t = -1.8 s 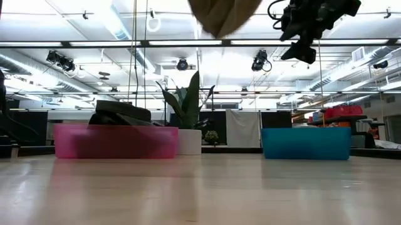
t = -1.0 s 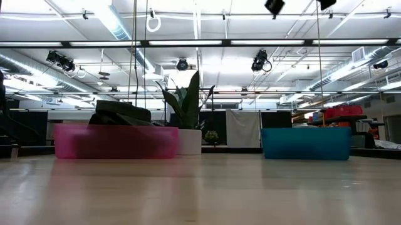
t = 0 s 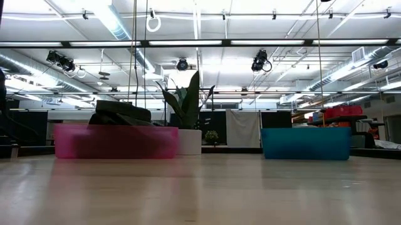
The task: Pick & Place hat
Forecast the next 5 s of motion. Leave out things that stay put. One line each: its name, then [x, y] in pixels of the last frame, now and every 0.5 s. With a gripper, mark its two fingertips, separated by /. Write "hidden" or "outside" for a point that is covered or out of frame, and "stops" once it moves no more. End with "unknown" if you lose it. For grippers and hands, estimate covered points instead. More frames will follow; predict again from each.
tan baseball cap: hidden hidden hidden hidden hidden hidden [296, 15] [294, 52] [291, 82] [290, 94] [291, 100]
robot's right gripper: outside outside outside outside outside outside outside [286, 26]/[286, 26] [286, 61]/[286, 61] [282, 74]/[282, 74] [283, 78]/[283, 78]

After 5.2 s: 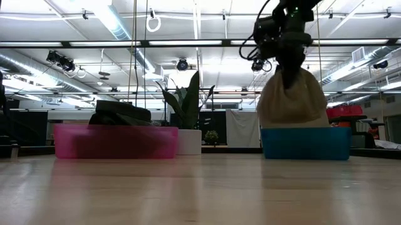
tan baseball cap: [293, 106] [293, 116] [293, 123] stops
robot's left gripper: outside outside outside outside outside outside outside outside outside [234, 4]/[234, 4] outside
robot's right gripper: [286, 87]/[286, 87] [292, 109]/[292, 109] [292, 119]/[292, 119] [293, 122]/[293, 122] [295, 130]/[295, 130] [295, 116]/[299, 118] [302, 92]/[305, 96] [311, 56]/[311, 59] [301, 35]/[301, 35] [306, 34]/[306, 34] [307, 36]/[307, 37]

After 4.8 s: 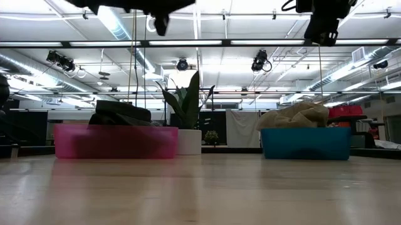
robot's left gripper: outside outside outside [98, 2]/[98, 1] [99, 30]/[99, 30] [103, 64]/[103, 64] [103, 61]/[103, 61] [103, 58]/[103, 58] stops
robot's right gripper: [307, 37]/[307, 37] [307, 36]/[307, 38] [307, 36]/[307, 37] [307, 36]/[307, 37] [307, 36]/[307, 38] [307, 36]/[307, 38] [317, 33]/[317, 34] [323, 36]/[323, 36] [338, 37]/[337, 37] outside [345, 2]/[345, 2]

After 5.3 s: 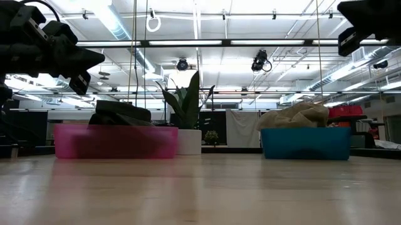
robot's right gripper: [340, 8]/[340, 8] [330, 22]/[330, 22] [327, 46]/[327, 46] [327, 55]/[327, 55] stops

